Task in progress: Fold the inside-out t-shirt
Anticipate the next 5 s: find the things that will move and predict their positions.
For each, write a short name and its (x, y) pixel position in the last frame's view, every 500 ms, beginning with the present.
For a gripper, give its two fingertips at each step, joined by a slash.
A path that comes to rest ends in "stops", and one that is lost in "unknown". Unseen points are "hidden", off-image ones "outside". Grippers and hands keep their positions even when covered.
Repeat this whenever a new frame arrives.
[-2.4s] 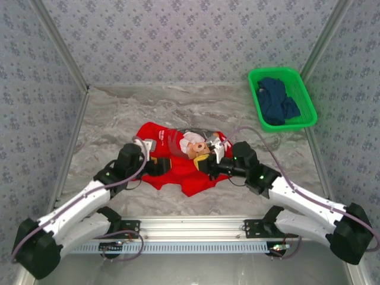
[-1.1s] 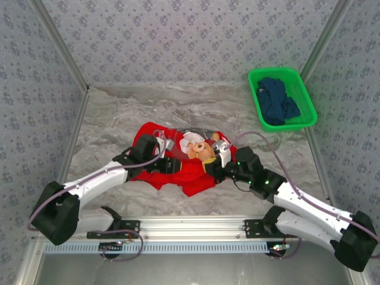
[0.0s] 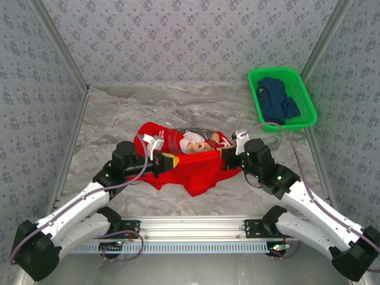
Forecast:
robot's left gripper: (178, 159)/(178, 159) (184, 163)/(184, 163) (182, 177)/(182, 177) (188, 182)/(188, 182) (184, 172)/(188, 175) (188, 177)/(197, 182) (194, 177)/(194, 177) (191, 173)/(191, 173) (182, 156)/(182, 156) (200, 176)/(203, 179) (159, 133)/(171, 132)
robot's right gripper: (222, 149)/(222, 149) (224, 149)/(225, 149) (227, 165)/(227, 165) (231, 168)/(231, 168) (227, 170)/(227, 170) (224, 178)/(225, 178) (234, 179)/(234, 179) (233, 173)/(233, 173) (226, 172)/(226, 171) (238, 165)/(245, 164) (216, 137)/(230, 137)

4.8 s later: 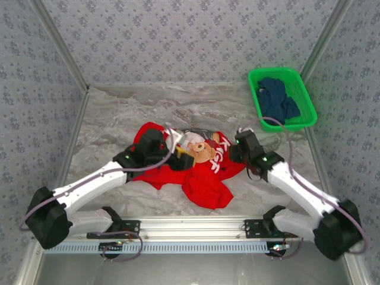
red t-shirt: (184, 162) (184, 149) (184, 135) (181, 114) (167, 128) (165, 135) (165, 135) (168, 136) (169, 136) (172, 138) (172, 141)
robot's left gripper: (188, 154)/(196, 160) (150, 128)/(164, 125) (167, 129)/(168, 129) (140, 89)/(140, 89) (133, 159)/(147, 154) (148, 147)/(163, 144) (161, 150)/(175, 149) (188, 152)/(199, 152) (191, 145)/(205, 148) (198, 145)/(198, 145) (199, 143)/(199, 143)
robot's right gripper: (233, 150)/(243, 150) (217, 134)/(231, 135) (221, 137)/(221, 137) (209, 92)/(210, 92) (205, 166)/(214, 160) (184, 141)/(197, 135) (200, 129)/(200, 129) (217, 130)/(218, 130) (218, 132)/(218, 132) (225, 130)/(227, 130) (211, 154)/(226, 152)

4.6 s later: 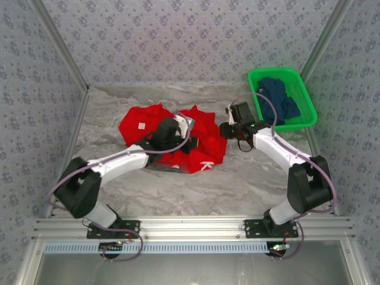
robot's left gripper: (198, 140)/(198, 141) (200, 143)/(200, 143) (200, 143)/(200, 143) (195, 143)/(195, 143) (175, 142)/(182, 143) (180, 148)/(186, 151) (194, 158)/(198, 160) (195, 157)/(202, 162) (207, 156)/(207, 156) (192, 146)/(192, 146) (189, 163)/(189, 163)
robot's right gripper: (223, 130)/(229, 130) (210, 158)/(225, 156) (211, 152)/(225, 151) (213, 149)/(213, 149) (208, 143)/(208, 143) (208, 145)/(208, 145) (210, 145)/(210, 145) (211, 144)/(211, 144) (215, 143)/(215, 143) (226, 147)/(227, 147) (216, 159)/(226, 155)

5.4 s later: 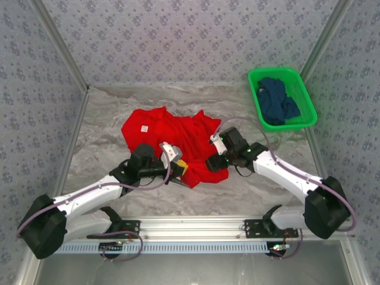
robot's left gripper: (187, 167)/(187, 167) (182, 164)/(182, 164) (173, 161)/(180, 167) (185, 152)/(195, 160) (194, 156)/(195, 157) (196, 147)/(196, 147) (195, 147)/(195, 147) (195, 149)/(195, 149) (192, 146)/(192, 146) (179, 147)/(179, 147) (175, 147)/(186, 151)
robot's right gripper: (209, 164)/(221, 156) (208, 159)/(208, 159) (200, 146)/(200, 146) (199, 149)/(199, 149) (202, 152)/(202, 152) (209, 149)/(216, 147) (203, 161)/(209, 161) (198, 153)/(206, 157) (200, 156)/(204, 158) (205, 137)/(206, 137) (201, 141)/(201, 141)

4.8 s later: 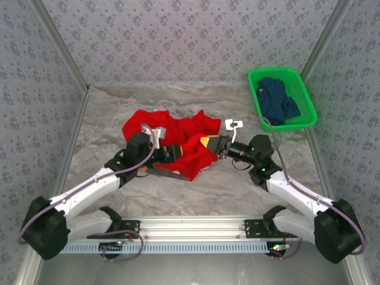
robot's left gripper: (174, 150)/(182, 150) (183, 145)/(195, 155) (200, 146)/(200, 146) (199, 145)/(199, 145) (198, 145)/(198, 145) (198, 144)/(198, 144) (198, 144)/(198, 144) (191, 140)/(191, 140) (179, 140)/(185, 140) (187, 146)/(197, 149) (205, 149)/(206, 149)
robot's right gripper: (201, 139)/(202, 139) (202, 143)/(202, 143) (215, 138)/(216, 137) (211, 155)/(216, 151) (197, 167)/(199, 165) (200, 161)/(206, 159) (198, 158)/(200, 157) (206, 154)/(206, 154) (210, 142)/(210, 142) (210, 145)/(210, 145) (219, 148)/(219, 148)

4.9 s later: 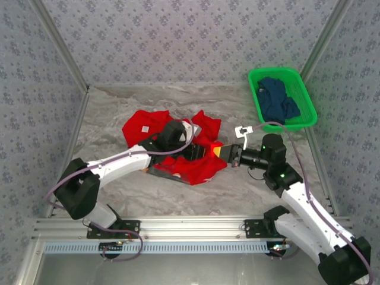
red t-shirt: (174, 146) (176, 144) (179, 153) (180, 158) (179, 159) stops
robot's left gripper: (201, 150)/(204, 151) (200, 146)/(200, 146) (203, 153)/(203, 153) (201, 154)/(201, 154) (199, 152)/(199, 152) (199, 152)/(199, 152) (196, 149)/(196, 149) (179, 139)/(188, 145) (193, 155)/(200, 163) (199, 158)/(201, 161) (196, 157)/(196, 157)
robot's right gripper: (214, 149)/(214, 149) (234, 143)/(234, 143) (230, 152)/(230, 152) (218, 162)/(228, 155) (204, 158)/(210, 151) (202, 154)/(203, 154) (209, 155)/(209, 155) (205, 153)/(205, 153) (204, 146)/(204, 146) (205, 146)/(205, 146) (208, 143)/(208, 143)

